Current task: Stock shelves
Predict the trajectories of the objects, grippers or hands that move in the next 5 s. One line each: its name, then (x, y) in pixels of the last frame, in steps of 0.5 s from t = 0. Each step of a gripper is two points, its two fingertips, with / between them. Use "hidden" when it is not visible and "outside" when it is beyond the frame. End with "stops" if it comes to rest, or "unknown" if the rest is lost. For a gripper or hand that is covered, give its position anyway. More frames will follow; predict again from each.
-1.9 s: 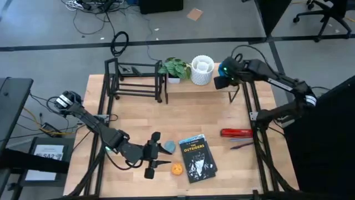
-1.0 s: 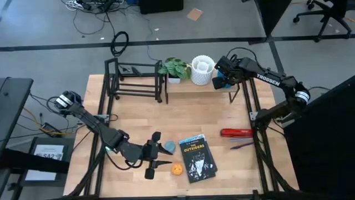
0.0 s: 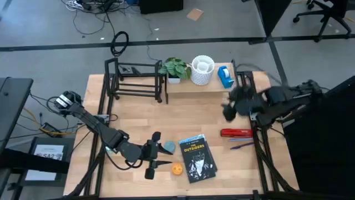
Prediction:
dark purple pen: (242, 146) hidden (242, 146) hidden hidden hidden hidden (234, 157) (233, 159) (230, 158) (223, 155)
right gripper: (221, 105)/(227, 98) (225, 148)/(228, 140) (225, 153)/(224, 146) (234, 150)/(233, 142) (238, 149)/(237, 142) (237, 148)/(236, 144) (233, 150)/(233, 148) (226, 158)/(226, 156) (228, 160)/(228, 157) (225, 159)/(226, 156) (217, 154)/(218, 152)

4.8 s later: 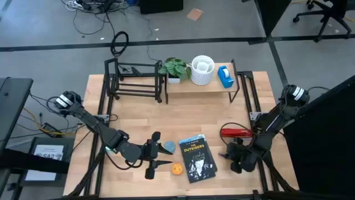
dark purple pen: (227, 157) (216, 151) (202, 139) (198, 102) (200, 114) (201, 122) (198, 124) (194, 125) (191, 128) stops
left gripper: (172, 154)/(172, 162) (172, 154)/(172, 162) (174, 154)/(173, 162) (174, 152)/(173, 160) (176, 133)/(178, 141) (190, 122)/(192, 134) (190, 122)/(192, 130) (190, 121)/(191, 126) (185, 122)/(186, 124) stops
right gripper: (221, 156)/(222, 154) (211, 151)/(212, 149) (199, 139)/(200, 137) (196, 102)/(197, 99) (199, 114)/(199, 111) (199, 123)/(199, 120) (197, 125)/(198, 120) (195, 128)/(197, 121) (194, 133)/(197, 121) (192, 134)/(194, 124) (191, 132)/(192, 129)

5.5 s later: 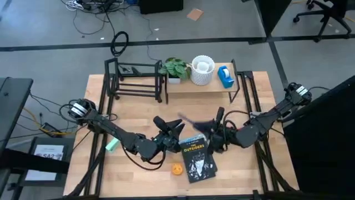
dark purple pen: (188, 120) (206, 61) (209, 63) hidden hidden (202, 69) stops
red stapler: (237, 133) (237, 133) (237, 133) (237, 133) (237, 133) (237, 133) (237, 133) (237, 133) (237, 133) (231, 127) (227, 121)
left gripper: (182, 119)/(185, 124) (177, 121)/(181, 127) (177, 121)/(181, 128) (177, 121)/(182, 128) (177, 121)/(182, 128) (178, 122)/(182, 129) (179, 127)/(184, 135) (182, 132)/(186, 140) stops
right gripper: (192, 126)/(194, 123) (208, 66)/(210, 63) (210, 65)/(212, 62) (205, 64)/(208, 62) (203, 65)/(208, 60) (202, 84)/(207, 75) (212, 130)/(214, 121) (225, 135)/(224, 125) (231, 137)/(230, 128) (226, 128)/(231, 123) (224, 126)/(231, 121)

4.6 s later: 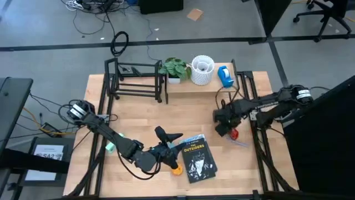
red stapler: (229, 126) (227, 120) (224, 114) (224, 114) (227, 109) (227, 105) (226, 101) stops
right gripper: (225, 126)/(231, 122) (224, 126)/(231, 121) (224, 126)/(231, 120) (224, 123)/(230, 119) (224, 116)/(231, 114) (224, 112)/(231, 110) (223, 108)/(231, 106) (224, 120)/(232, 115) (232, 146)/(235, 139) (231, 148)/(233, 145) (226, 149)/(227, 146)

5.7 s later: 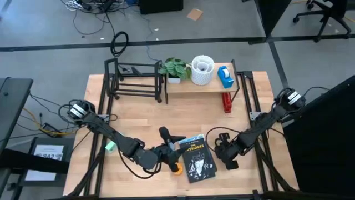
lavender pen: hidden hidden (207, 123) (200, 127) (202, 126) (203, 126) (204, 123) (207, 103) (212, 72) (210, 68) (209, 65)
left gripper: (186, 137)/(189, 146) (186, 137)/(189, 146) (186, 137)/(189, 146) (185, 135)/(187, 144) (186, 130)/(185, 141) (186, 134)/(185, 145) (185, 134)/(185, 143) (184, 131)/(184, 137) stops
right gripper: (219, 151)/(220, 148) (220, 141)/(221, 138) (208, 125)/(209, 123) (205, 129)/(205, 127) (206, 133)/(210, 128) (206, 132)/(209, 129) (208, 129)/(210, 127) (212, 108)/(214, 106) (217, 75)/(218, 73) (216, 67)/(218, 64) (218, 64)/(219, 61)

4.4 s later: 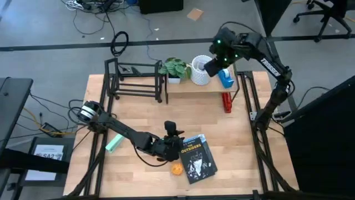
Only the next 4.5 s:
left gripper: (185, 132)/(185, 138) (185, 133)/(185, 138) (185, 133)/(185, 139) (185, 133)/(185, 139) (185, 133)/(185, 140) (184, 134)/(185, 141) (179, 134)/(178, 142) (150, 137)/(147, 144) (122, 139)/(115, 146) (117, 139)/(110, 139)
right gripper: (216, 67)/(217, 64) (217, 64)/(218, 62) (218, 64)/(219, 61) (217, 66)/(218, 63) (220, 70)/(222, 65) (223, 75)/(226, 68) (221, 85)/(224, 77) (200, 119)/(203, 113) (179, 154)/(181, 149) (182, 166)/(180, 157)

